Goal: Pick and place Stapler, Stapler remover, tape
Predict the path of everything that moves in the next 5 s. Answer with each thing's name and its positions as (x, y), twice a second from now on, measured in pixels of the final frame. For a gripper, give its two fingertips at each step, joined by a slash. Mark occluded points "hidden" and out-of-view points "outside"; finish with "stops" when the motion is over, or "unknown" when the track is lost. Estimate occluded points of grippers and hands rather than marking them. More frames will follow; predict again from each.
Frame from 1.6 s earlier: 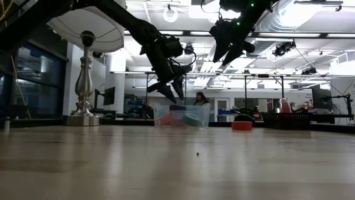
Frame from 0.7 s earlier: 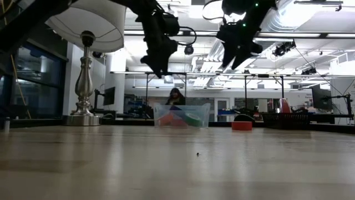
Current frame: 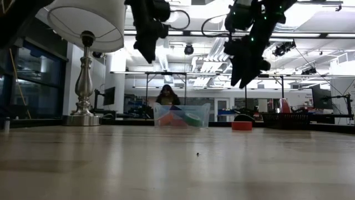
red tape roll: (242, 126) (242, 126) (242, 126) (242, 126) (242, 126) (242, 126) (243, 126) (230, 112) (217, 99) (204, 85) (199, 94)
robot's left gripper: (150, 63)/(153, 60) (146, 33)/(148, 28) outside outside (75, 36)/(71, 23) (89, 67)/(86, 56) (90, 69)/(86, 60) stops
robot's right gripper: (233, 85)/(241, 87) (237, 104)/(247, 107) (237, 117)/(246, 117) (238, 122)/(245, 122) (238, 123)/(244, 123) (239, 123)/(244, 123) (245, 125)/(246, 124) (250, 134)/(248, 132) (242, 127)/(242, 127) (201, 87)/(201, 87) (182, 93)/(183, 94)

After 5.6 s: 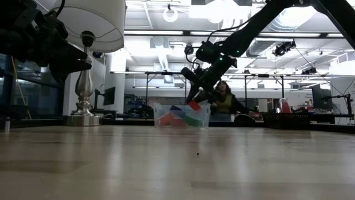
red tape roll: (194, 106) (195, 112) (196, 115) stops
robot's right gripper: (187, 102)/(190, 104) (184, 94)/(191, 100) (190, 73)/(195, 79) (183, 49)/(188, 57) (176, 42)/(179, 55) (224, 32)/(224, 46) (254, 42)/(251, 56) (269, 63)/(263, 76) (280, 61)/(273, 74) (281, 55)/(274, 67) (281, 53)/(274, 65)

